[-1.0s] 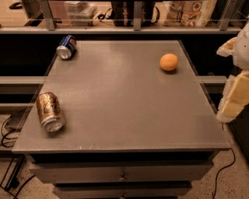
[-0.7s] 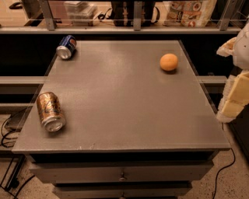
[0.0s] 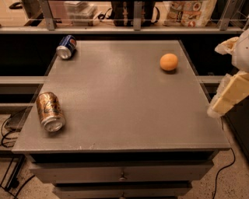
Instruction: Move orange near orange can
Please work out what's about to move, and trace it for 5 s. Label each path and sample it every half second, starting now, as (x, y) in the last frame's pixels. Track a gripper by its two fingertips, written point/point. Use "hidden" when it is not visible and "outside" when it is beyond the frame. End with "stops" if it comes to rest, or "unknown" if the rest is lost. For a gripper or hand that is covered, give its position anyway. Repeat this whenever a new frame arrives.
orange fruit: (169, 62) (169, 62) (169, 62) (169, 62) (169, 62) (169, 62) (169, 62) (169, 62) (167, 63) (159, 59) (143, 54)
robot gripper: (212, 113)/(217, 50) (196, 102)/(211, 45) (191, 97)/(210, 43) (183, 94)/(206, 46) (167, 85)/(193, 47) (161, 80)/(187, 49) (155, 75)/(181, 51) (153, 72)/(173, 54) (154, 66)/(161, 59) (148, 63)/(154, 55) (133, 59)/(138, 51)

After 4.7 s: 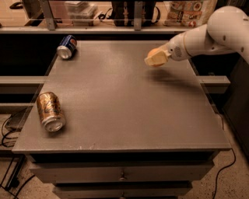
orange fruit: (156, 58) (136, 53) (129, 57) (130, 65) (131, 73) (122, 78) (113, 82) (103, 85) (89, 90) (76, 96) (72, 99)
robot gripper: (146, 61)/(152, 54) (127, 58)/(130, 50) (121, 63)/(124, 54) (122, 72)/(125, 62) (123, 80)/(126, 71) (114, 87)/(116, 76) (105, 91)/(107, 79) (97, 95)/(98, 83) (83, 102)/(83, 88) (71, 108)/(70, 94) (67, 111)/(66, 97)

